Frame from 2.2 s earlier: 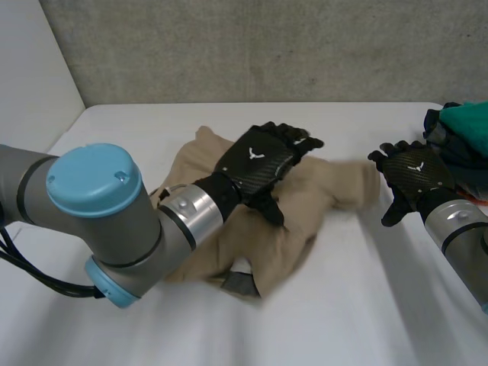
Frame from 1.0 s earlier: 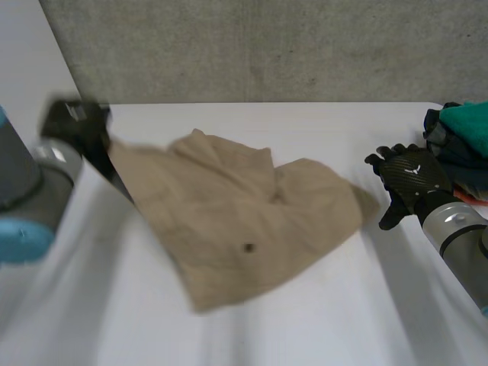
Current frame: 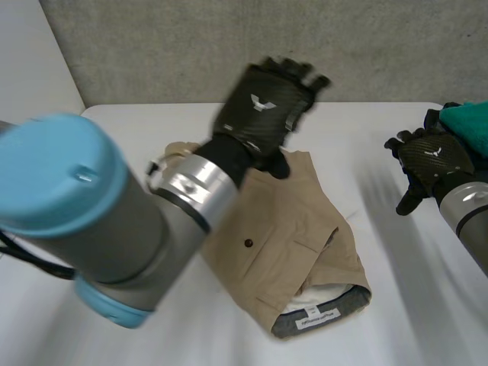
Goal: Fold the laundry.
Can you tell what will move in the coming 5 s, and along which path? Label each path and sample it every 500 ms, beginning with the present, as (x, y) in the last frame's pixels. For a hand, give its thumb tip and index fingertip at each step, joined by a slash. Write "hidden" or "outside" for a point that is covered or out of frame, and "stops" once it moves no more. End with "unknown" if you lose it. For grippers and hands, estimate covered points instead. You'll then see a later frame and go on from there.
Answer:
khaki shorts: (274, 233) (276, 221) (278, 209) (285, 177) (278, 218) (278, 235) (282, 235) (256, 154) (230, 73) (186, 114) (183, 161)
left robot hand: (284, 175)/(328, 81) (229, 158)/(259, 95) (174, 142)/(191, 110) (139, 139)/(154, 111) (150, 229)/(167, 177) (163, 258)/(178, 209) (175, 246)/(188, 219) outside outside (161, 51)/(166, 28) (171, 83)/(185, 50)
right robot hand: (401, 211)/(387, 145) (367, 192)/(357, 145) (334, 172)/(327, 145) (346, 124)/(334, 95) (349, 191)/(328, 157) (355, 221)/(333, 185) (364, 226)/(343, 191) outside outside (345, 78)/(342, 47) (272, 173)/(277, 122)

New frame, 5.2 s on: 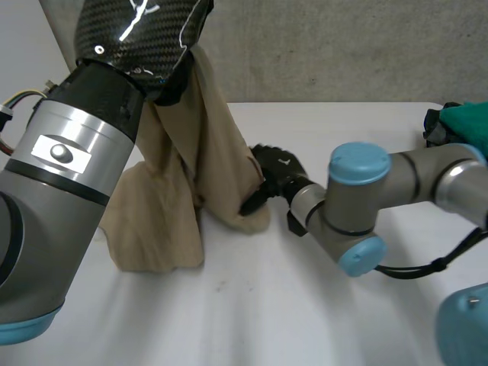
khaki shorts: (181, 179) (255, 156) (263, 172) (264, 169) (262, 171) (255, 166) (259, 165) (276, 200) (282, 236) (282, 239) (281, 241)
left robot hand: (175, 95)/(193, 59) (128, 111)/(143, 75) (177, 98)/(185, 75) (184, 163)/(197, 132) (182, 210)/(199, 175) (178, 182)/(192, 152) (180, 161)/(191, 135) (172, 248)/(189, 213) (177, 297)/(209, 223) (188, 199)/(208, 163) (202, 198)/(216, 178)
right robot hand: (243, 211)/(251, 153) (379, 114)/(369, 90) (353, 113)/(342, 88) (344, 164)/(329, 134) (342, 215)/(322, 170) (337, 238)/(321, 183) (344, 221)/(335, 183) (393, 225)/(370, 195) (404, 288)/(372, 253) (400, 293)/(369, 257) (396, 302)/(366, 267)

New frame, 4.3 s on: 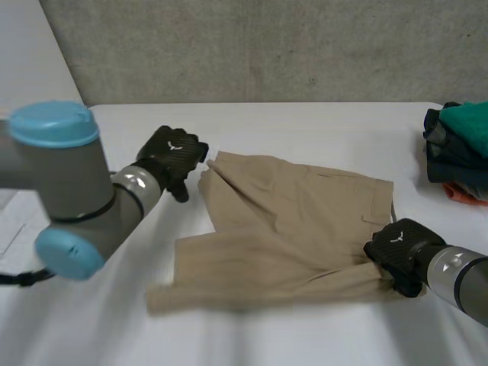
khaki shorts: (282, 238) (281, 240) (281, 240) (281, 239) (281, 241) (289, 246) (307, 209) (301, 204) (304, 205) (319, 208) (305, 206)
left robot hand: (183, 199)/(204, 156) (197, 198)/(213, 172) (193, 235)/(209, 204) (178, 295)/(199, 247) (163, 346)/(188, 288) (168, 315)/(191, 284) (222, 161)/(232, 134) (220, 161)/(237, 108) (192, 211)/(209, 154) (184, 210)/(201, 148) (184, 198)/(201, 132)
right robot hand: (401, 289)/(370, 253) (398, 298)/(367, 263) (395, 295)/(367, 261) (392, 285)/(369, 250) (394, 286)/(373, 251) (408, 302)/(382, 267) (401, 202)/(384, 167) (400, 204)/(384, 144) (386, 258)/(368, 206) (359, 223)/(335, 185) (257, 183)/(244, 194)

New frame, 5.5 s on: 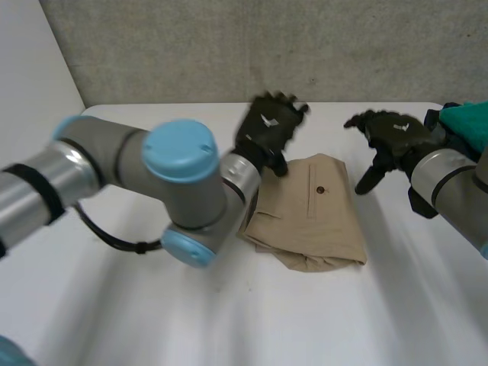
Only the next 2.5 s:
khaki shorts: (305, 215) (303, 218) (302, 218) (300, 218) (297, 207) (294, 198)
left robot hand: (281, 173)/(307, 108) (262, 231)/(282, 178) (271, 228)/(315, 162) (281, 224)/(347, 146) (280, 226)/(345, 148) (278, 227)/(344, 149)
right robot hand: (360, 191)/(346, 125) (339, 236)/(326, 185) (330, 255)/(311, 197) (321, 275)/(295, 210) (317, 240)/(297, 189) (314, 211)/(299, 172)

